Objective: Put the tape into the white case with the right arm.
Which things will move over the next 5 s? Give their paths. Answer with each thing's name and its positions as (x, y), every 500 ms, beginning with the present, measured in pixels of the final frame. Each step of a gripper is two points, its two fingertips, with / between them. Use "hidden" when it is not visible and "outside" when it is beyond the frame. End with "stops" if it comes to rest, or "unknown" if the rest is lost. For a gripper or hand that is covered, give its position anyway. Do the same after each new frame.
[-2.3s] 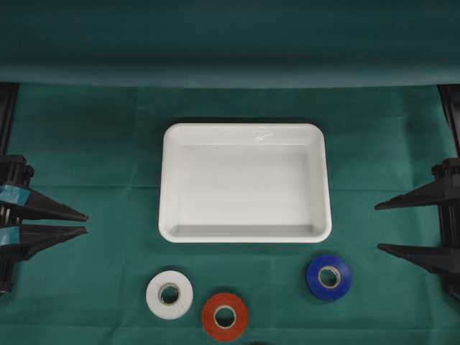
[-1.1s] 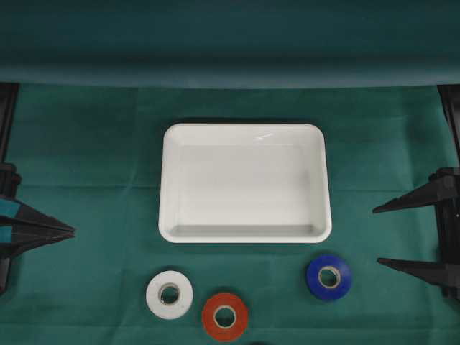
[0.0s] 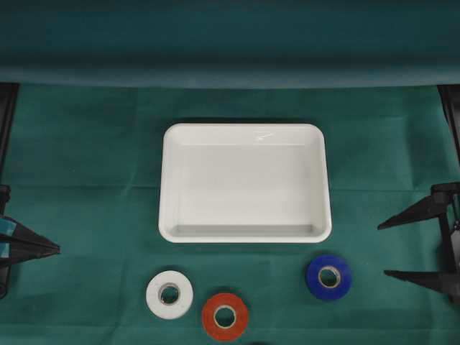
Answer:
right gripper: (377, 228)/(384, 272) (377, 259)/(390, 302) (314, 288)/(329, 319) (252, 317)/(269, 336) (216, 334)/(234, 344) outside outside outside outside outside outside

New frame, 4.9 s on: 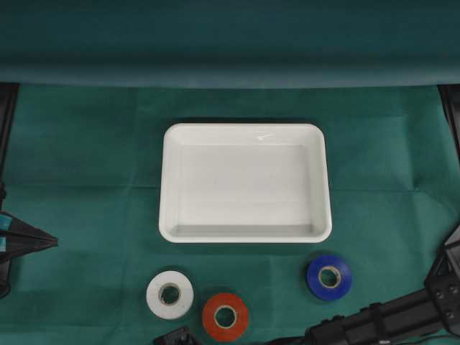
black tape roll: hidden hidden (142, 259) (151, 202) hidden hidden hidden hidden (200, 165) stops
right gripper: outside outside (142, 266)/(144, 280) (149, 208)/(149, 222) (170, 172)/(169, 185) (196, 167)/(195, 180) (201, 163)/(199, 179) (224, 163)/(222, 189) (260, 167)/(257, 202) (319, 176)/(314, 214) (347, 190)/(343, 229)

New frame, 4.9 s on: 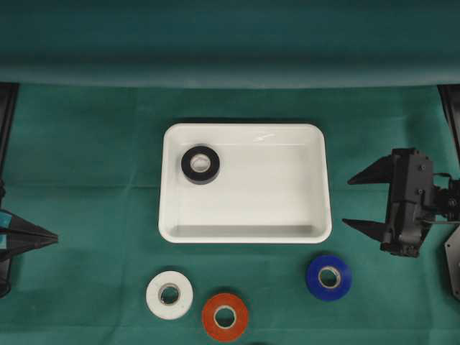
right gripper: (348, 183)/(342, 220) (344, 221)/(347, 261) (347, 274)/(360, 315) (345, 295)/(363, 331) (328, 320)/(351, 344) outside outside outside outside outside outside

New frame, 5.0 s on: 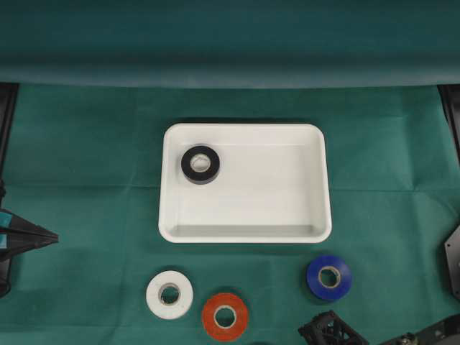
yellow tape roll: hidden (284, 316) (283, 256) (290, 214) (291, 203) stops
right gripper: outside (286, 298)/(290, 311) (284, 237)/(286, 250) (291, 195)/(292, 208) (293, 184)/(293, 202) (302, 180)/(302, 208) (346, 181)/(343, 219) (367, 192)/(365, 231) (363, 217)/(367, 257) (364, 246)/(373, 285) (330, 270)/(342, 310)

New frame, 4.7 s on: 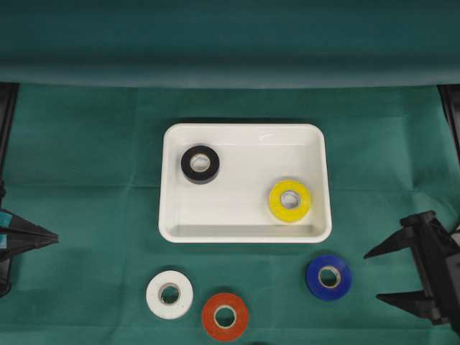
red tape roll: (225, 316) (225, 316) (225, 316) (225, 316) (225, 316) (224, 317) (224, 318) (222, 320) (221, 312) (219, 294) (224, 238)
right gripper: (364, 257)/(376, 296) (309, 278)/(321, 318) (253, 297)/(265, 339) (224, 306)/(234, 344) (214, 312)/(223, 344) (215, 316)/(223, 344) (217, 320)/(223, 344) (221, 328)/(225, 342) (220, 320)/(224, 334) (219, 303)/(221, 317) (223, 246)/(224, 259)

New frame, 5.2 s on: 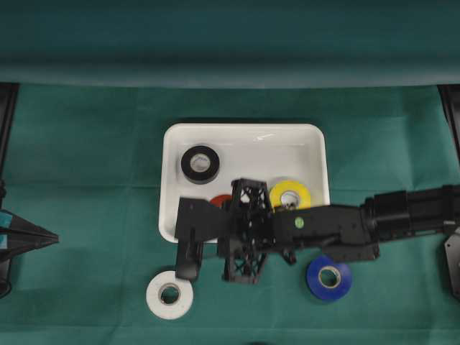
red tape roll: (226, 215) (235, 192) (234, 191) (239, 199) stops
right gripper: (224, 222)/(226, 235) (232, 199)/(233, 212) (231, 198)/(232, 211) (233, 197)/(234, 219) (250, 188)/(251, 218) (306, 191)/(305, 227) (360, 201)/(357, 239) (382, 217)/(383, 256) (378, 245)/(386, 286) (351, 251)/(360, 292) (255, 263)/(261, 305)

